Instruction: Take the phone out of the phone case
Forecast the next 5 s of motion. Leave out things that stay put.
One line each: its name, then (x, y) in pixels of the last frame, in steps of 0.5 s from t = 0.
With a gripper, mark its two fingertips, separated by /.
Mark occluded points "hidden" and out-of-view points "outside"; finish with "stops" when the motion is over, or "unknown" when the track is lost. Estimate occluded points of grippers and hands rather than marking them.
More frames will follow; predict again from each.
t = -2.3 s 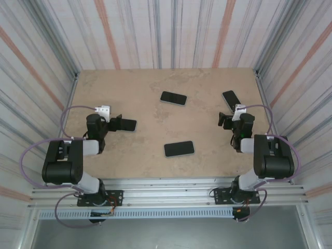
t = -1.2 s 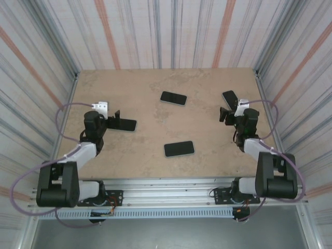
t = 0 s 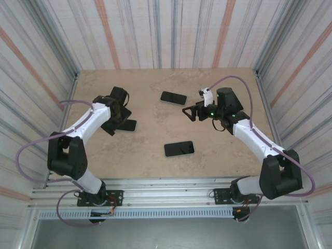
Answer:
black smartphone: (122, 125) (122, 125) (122, 125) (122, 125) (122, 125) (123, 120) (132, 112) (141, 106) (145, 102) (146, 102) (149, 100)
light blue phone case: (122, 125) (122, 125) (122, 125) (122, 125) (122, 125) (123, 121) (132, 112) (141, 107) (145, 103) (146, 103) (149, 101)
robot's left gripper: (112, 132)/(124, 118) (118, 131)/(125, 116) (120, 133)/(125, 119) (121, 132)/(126, 118) (122, 132)/(126, 121) (120, 128)/(125, 117) (129, 116)/(139, 107) (139, 107)/(151, 100) (140, 105)/(152, 98) stops
robot's right gripper: (183, 111)/(196, 105) (175, 113)/(187, 106) (173, 111)/(184, 105) (173, 111)/(184, 106) (173, 112)/(184, 107) (171, 109)/(182, 108) (160, 112)/(168, 112) (154, 116)/(159, 117) (151, 114)/(155, 115) (151, 111)/(154, 112) (152, 109)/(153, 110)

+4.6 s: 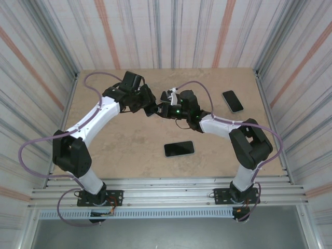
black smartphone: (147, 102) (149, 100) (153, 93) (153, 83) (152, 81) (153, 79) (156, 79) (156, 78) (154, 75) stops
light blue phone case: (147, 103) (149, 100) (153, 93) (153, 83) (152, 81) (153, 79) (156, 79) (156, 78) (154, 75) stops
robot's left gripper: (142, 106)/(154, 99) (141, 106)/(156, 98) (136, 94)/(149, 85) (144, 81)/(149, 74) (148, 76)/(149, 73) (149, 72)/(149, 71) (150, 72)/(150, 71) (151, 73)/(151, 72) (147, 69)/(147, 68) stops
robot's right gripper: (151, 110)/(154, 110) (152, 110)/(153, 110) (157, 102)/(158, 103) (157, 93)/(157, 94) (156, 91)/(156, 92) (156, 90)/(156, 92) (155, 96)/(156, 98) (157, 92)/(158, 94) (157, 93)/(158, 95) (155, 91)/(155, 92) (155, 90)/(155, 91)

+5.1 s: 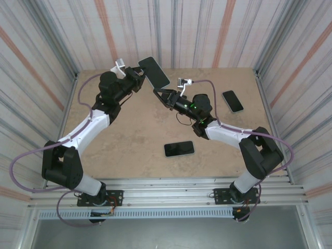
black smartphone: (154, 73) (156, 75) (156, 73) (154, 67) (158, 74) (160, 76) stops
light blue phone case: (154, 73) (156, 75) (156, 73) (154, 67) (158, 74) (160, 76) stops
robot's left gripper: (147, 68)/(148, 67) (149, 70)/(149, 68) (149, 65)/(149, 64) (151, 58)/(151, 58) (158, 66)/(158, 67) (158, 66)/(158, 68) (158, 67)/(158, 68) (158, 67)/(158, 68) (158, 66)/(158, 67) (160, 65)/(160, 66) (161, 64)/(161, 64)
robot's right gripper: (155, 90)/(155, 91) (156, 94)/(156, 94) (162, 95)/(164, 95) (171, 100)/(173, 95) (167, 100)/(167, 94) (163, 100)/(163, 96) (161, 98)/(161, 96) (162, 98)/(162, 97) (162, 97)/(162, 95) (163, 95)/(164, 90) (165, 90)/(166, 84)

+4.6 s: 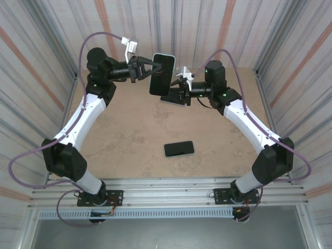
robot's left gripper: (161, 66)/(161, 66) (161, 64)/(161, 64) (156, 69)/(157, 68) (158, 70)/(158, 68) (160, 77)/(160, 71) (154, 86)/(156, 75) (159, 98)/(160, 88) (163, 89)/(163, 80) (161, 88)/(161, 80) (162, 83)/(162, 79) (162, 79)/(162, 78)
robot's right gripper: (164, 94)/(165, 89) (166, 89)/(167, 84) (165, 89)/(167, 91) (165, 86)/(165, 88) (164, 86)/(164, 87) (167, 83)/(167, 84) (167, 79)/(167, 80) (164, 81)/(164, 81) stops

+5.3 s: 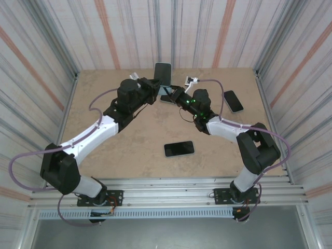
black smartphone: (162, 74) (144, 75) (127, 86) (114, 96) (112, 103) (112, 106) (112, 109) stops
light blue phone case: (163, 79) (165, 86) (161, 88) (152, 93) (142, 98) (138, 101) (136, 104) (132, 106) (129, 108) (126, 108) (126, 109)
robot's left gripper: (160, 80)/(160, 79) (142, 80)/(142, 79) (124, 88)/(124, 87) (112, 101)/(112, 100) (110, 106)/(110, 105) (112, 111)/(112, 108) (111, 117)/(111, 109) (109, 121)/(112, 109) (106, 123)/(109, 111) (104, 120)/(108, 108) (102, 115)/(107, 103)
robot's right gripper: (164, 86)/(165, 87) (166, 92)/(167, 93) (163, 95)/(164, 95) (152, 99)/(153, 100) (142, 103)/(143, 104) (139, 107)/(140, 108) (136, 110)/(137, 111) (133, 111)/(134, 112) (130, 113)/(131, 114) (127, 113)/(128, 114) (125, 112)/(130, 114)

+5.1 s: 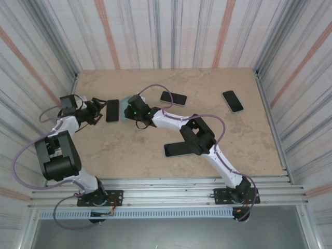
robot's left gripper: (102, 115)/(107, 103) (102, 114)/(107, 102) (103, 111)/(108, 99) (121, 110)/(127, 99) (133, 111)/(139, 100) (133, 110)/(140, 100) (133, 112)/(140, 102) (134, 111)/(140, 101) stops
robot's right gripper: (125, 112)/(131, 114) (125, 110)/(133, 111) (132, 104)/(142, 104) (150, 99)/(164, 94) (167, 98)/(179, 89) (174, 100)/(183, 91) (173, 103)/(182, 93) (173, 104)/(180, 93) (174, 106)/(180, 96) (175, 107)/(179, 98) (176, 109)/(181, 101)

